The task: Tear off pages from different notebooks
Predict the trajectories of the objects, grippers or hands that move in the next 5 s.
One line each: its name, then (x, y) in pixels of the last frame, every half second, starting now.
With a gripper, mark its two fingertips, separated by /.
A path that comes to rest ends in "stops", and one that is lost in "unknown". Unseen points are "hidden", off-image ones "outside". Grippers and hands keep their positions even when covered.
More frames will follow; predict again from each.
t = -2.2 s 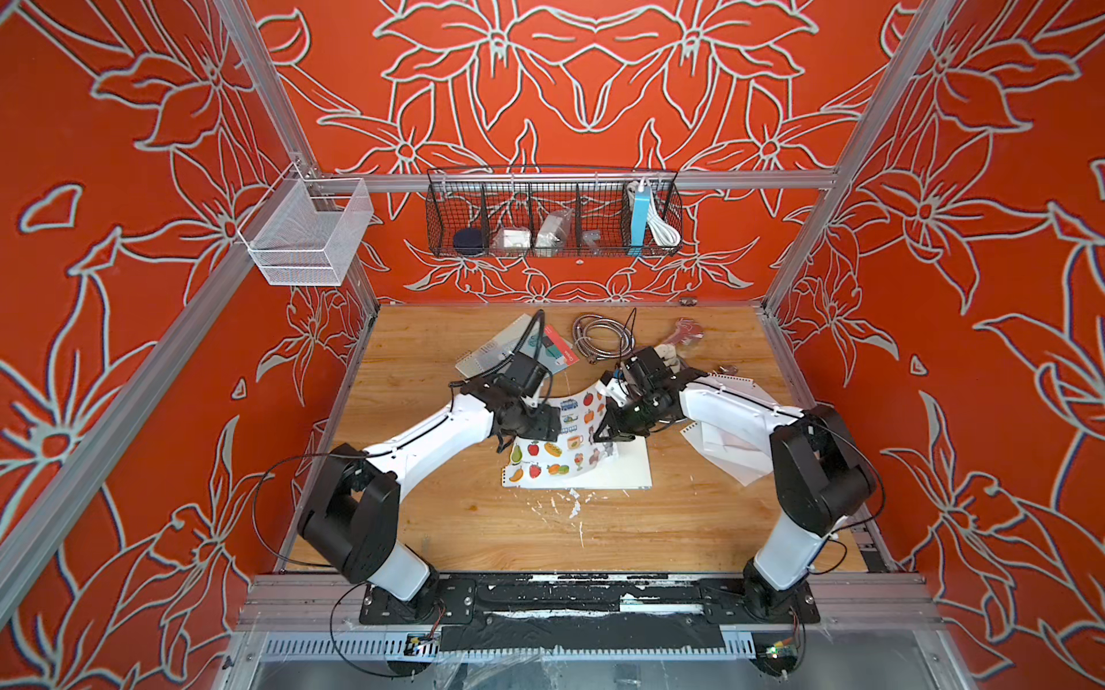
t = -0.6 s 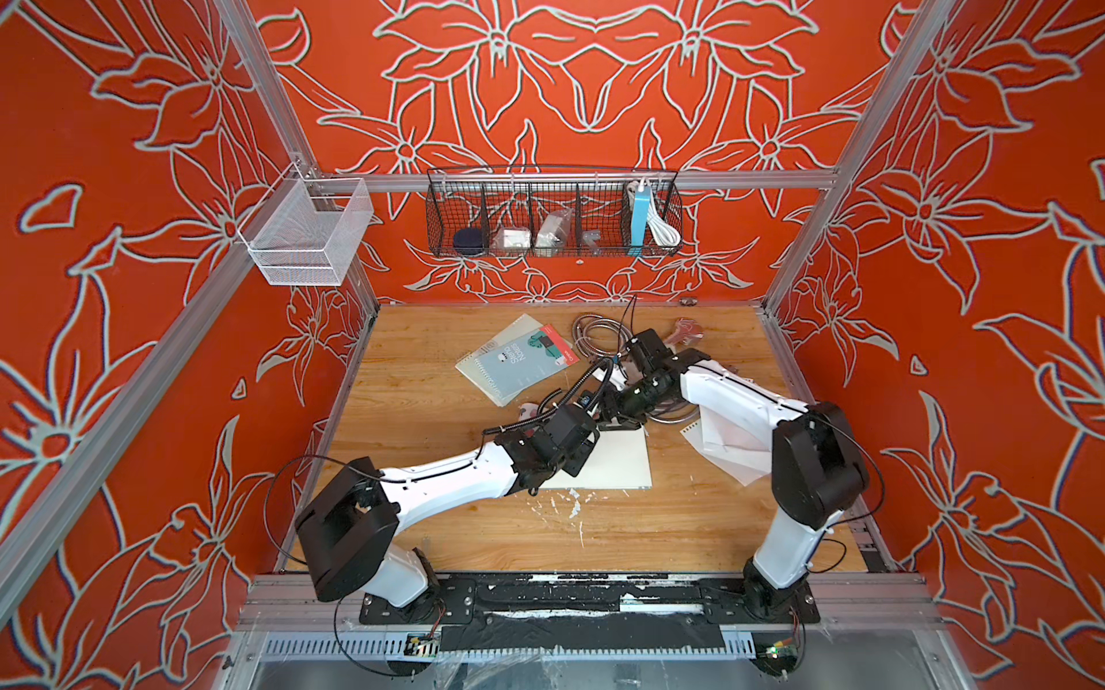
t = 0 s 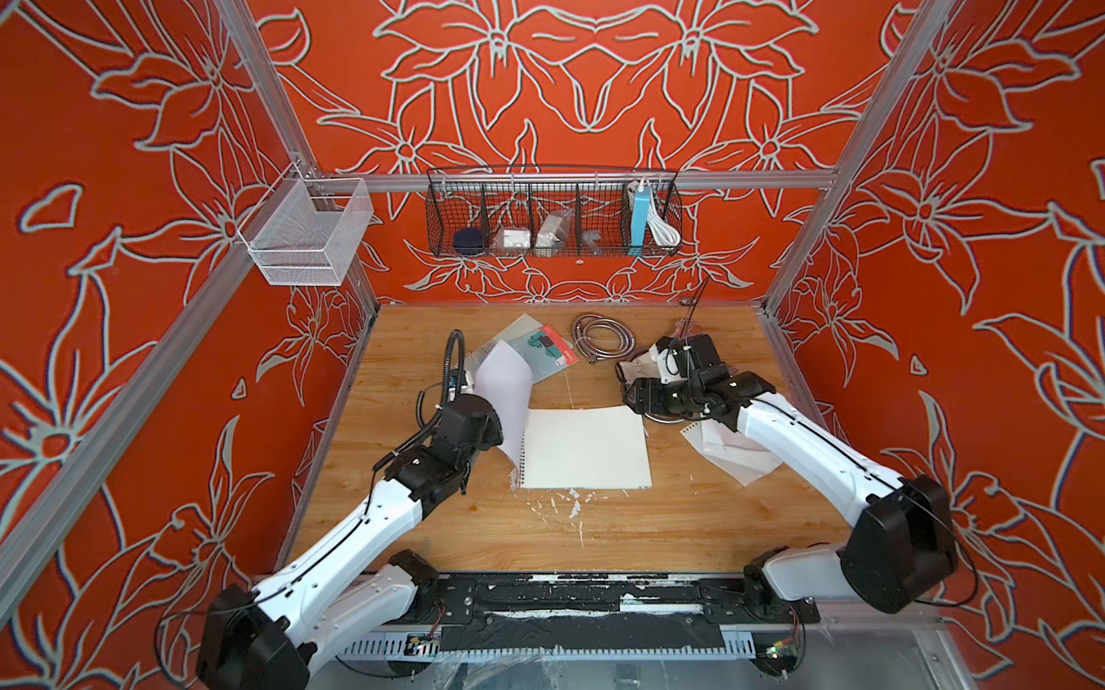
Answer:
spiral notebook with lilac fruit-print cover: (559, 433) (536, 444) (527, 448) stops
left gripper: (497, 443)/(501, 433) (460, 452)/(470, 432) (481, 455)/(492, 440) (518, 455)/(526, 445) (529, 454)/(536, 444) stops
right gripper: (625, 397)/(632, 411) (627, 408)/(638, 419) (627, 423)/(646, 431) (626, 436)/(652, 442) (623, 441)/(653, 446) (621, 441)/(652, 446) (619, 444)/(651, 446) (618, 449)/(651, 447) (617, 451)/(650, 447) (613, 453)/(645, 447) (608, 455)/(637, 449)

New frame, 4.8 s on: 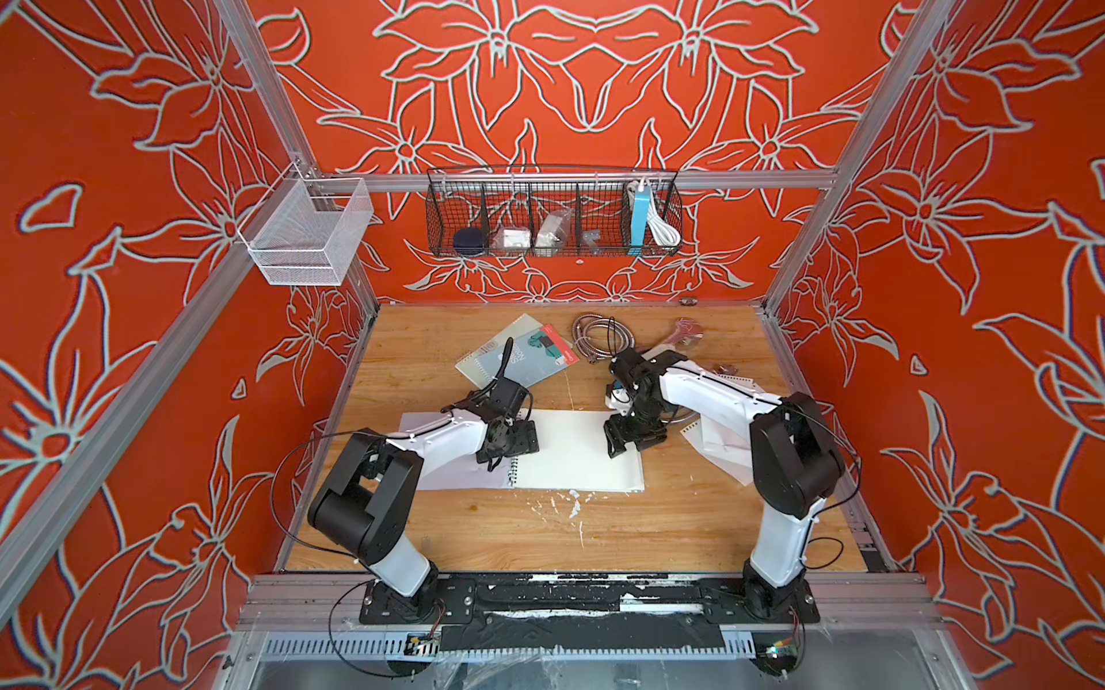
left gripper: (532, 454)/(537, 443) (539, 455)/(544, 442) (547, 456)/(552, 440) (554, 457)/(559, 438) (569, 474)/(581, 455) (584, 492)/(603, 473) (588, 493)/(609, 472) (585, 486)/(602, 461) (583, 482)/(599, 458) stops
right gripper: (610, 455)/(641, 448) (606, 455)/(631, 450) (603, 455)/(622, 452) (599, 455)/(613, 454) (595, 450)/(608, 451) (590, 445)/(603, 448) (591, 442)/(602, 446) (599, 434)/(609, 440) (607, 424)/(617, 430) stops

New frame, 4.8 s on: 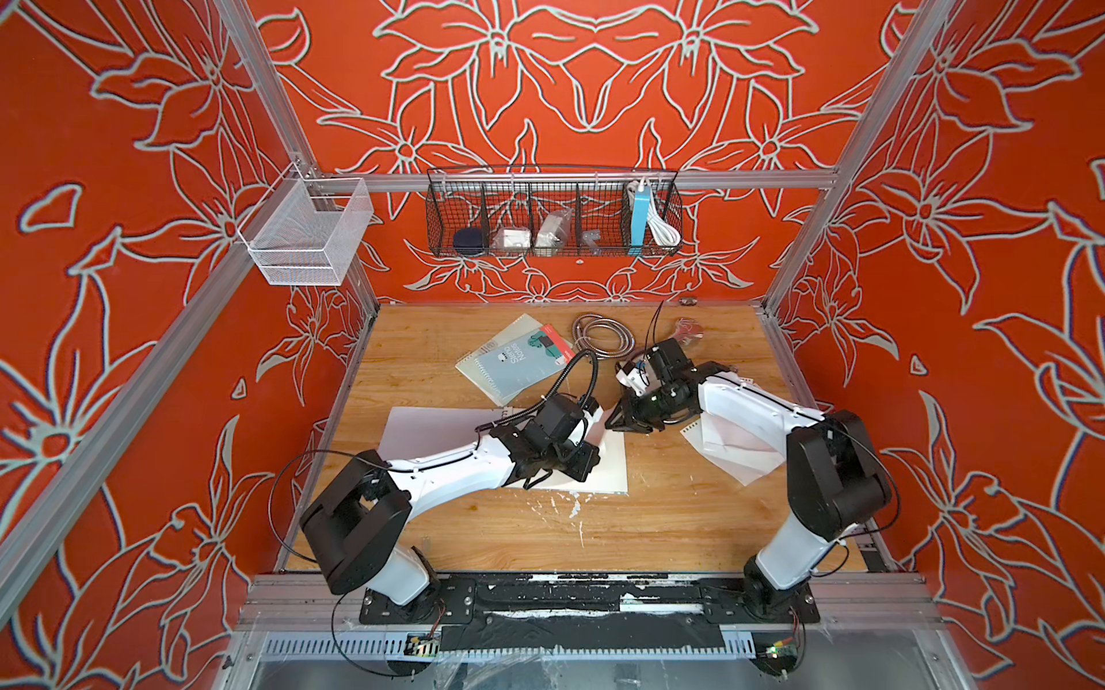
left gripper: (582, 481)/(599, 457) (584, 470)/(597, 453) (585, 458)/(594, 449) (589, 456)/(596, 448) (590, 455)/(599, 448) (585, 459)/(597, 447) (581, 464)/(593, 448) (576, 470)/(590, 450) (575, 471)/(589, 450) (577, 472)/(594, 452) (587, 474)/(606, 459)

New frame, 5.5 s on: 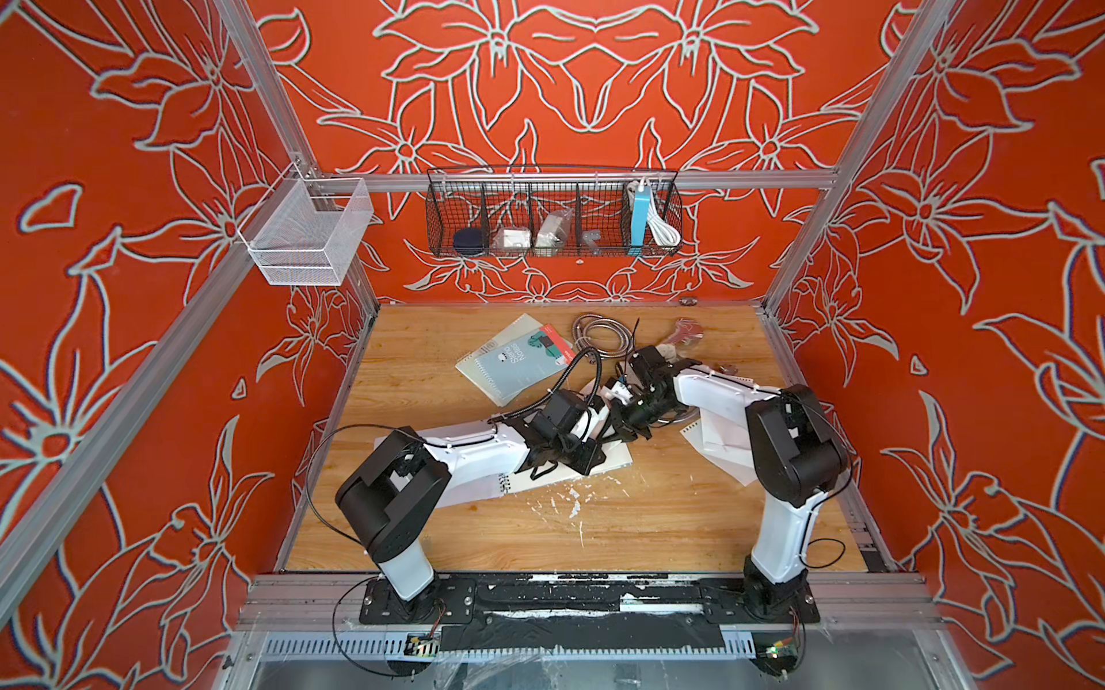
left gripper: (587, 474)/(604, 457) (587, 472)/(603, 454) (573, 457)/(586, 443) (580, 430)/(592, 419) (578, 434)/(591, 427) (580, 433)/(592, 426) (580, 433)/(591, 426) (575, 439)/(584, 433) stops
right gripper: (599, 438)/(608, 442) (597, 432)/(607, 436) (602, 431)/(611, 435) (598, 452)/(606, 456) (596, 452)/(611, 457) (594, 454)/(610, 460) (592, 455)/(610, 462) (594, 449)/(613, 457) (589, 454)/(608, 461) (583, 459)/(602, 465) (582, 461)/(601, 466)

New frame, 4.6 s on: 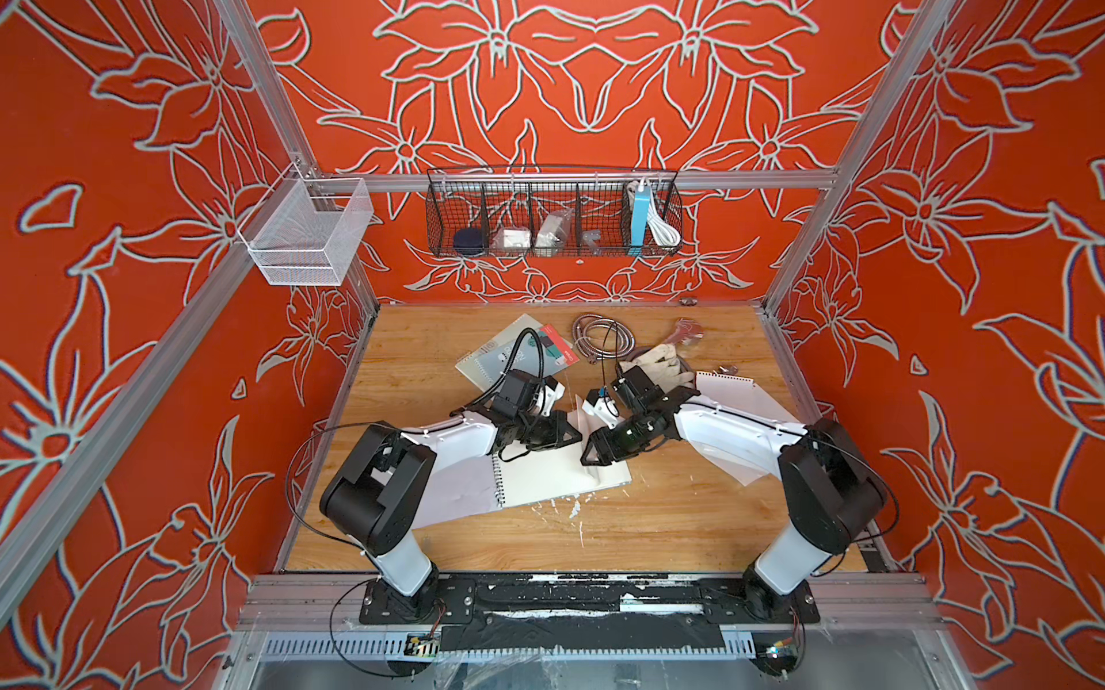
left gripper: (573, 443)/(582, 436) (573, 443)/(582, 436) (573, 443)/(582, 436) (573, 443)/(582, 436) (573, 443)/(582, 436) (573, 458)/(583, 451) (579, 475)/(594, 467) stops
right gripper: (582, 461)/(601, 466) (582, 461)/(601, 466) (582, 459)/(601, 464) (583, 460)/(602, 466) (587, 461)/(604, 466) (593, 459)/(608, 464) (593, 452)/(604, 457) (592, 450)/(603, 455) (591, 449)/(603, 454) (597, 426)/(611, 434) (589, 431)/(605, 439)

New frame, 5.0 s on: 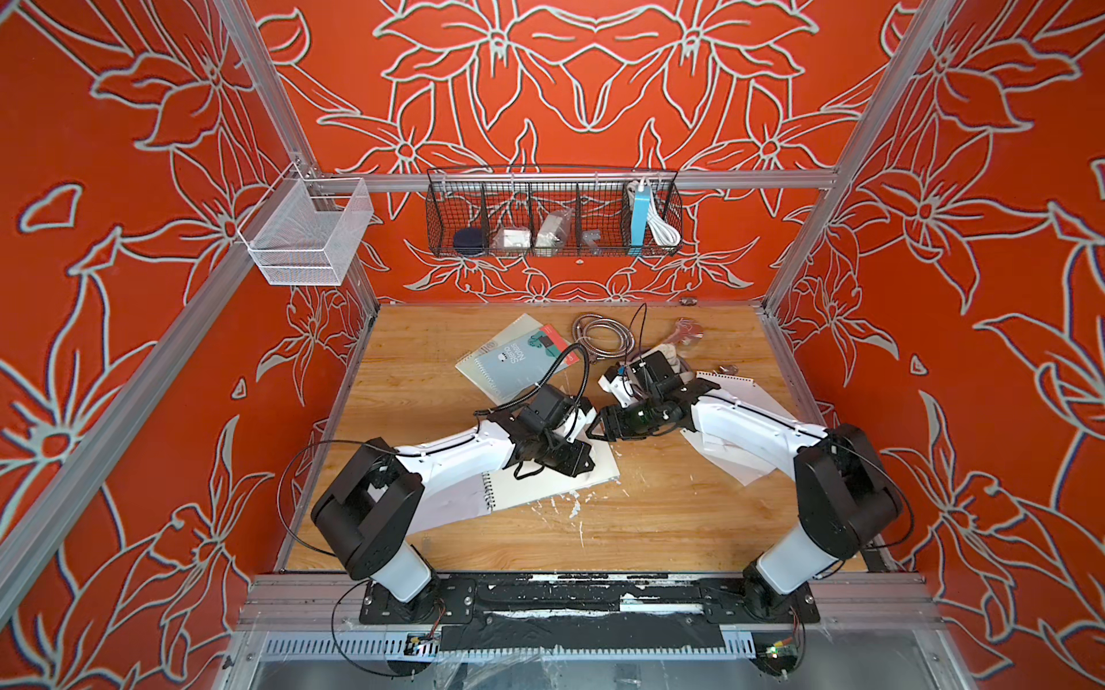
spiral notebook with lilac fruit-print cover: (490, 467) (490, 467) (490, 467) (490, 466) (489, 449) (499, 438) (511, 433) (518, 430) (525, 428) (528, 424) (538, 421)
left gripper: (578, 474)/(594, 466) (577, 474)/(592, 464) (577, 473)/(591, 463) (579, 470)/(596, 458) (558, 483)/(577, 467) (540, 491)/(553, 473) (534, 489)/(543, 471) (544, 482)/(553, 465) (540, 472)/(547, 454) stops
right gripper: (589, 431)/(604, 440) (586, 431)/(603, 440) (585, 438)/(600, 447) (580, 432)/(592, 440) (567, 416)/(578, 420) (567, 395)/(577, 399) (569, 373)/(580, 381) (575, 368)/(584, 378) (577, 370)/(588, 382) (579, 376)/(594, 391) (580, 397)/(601, 412)

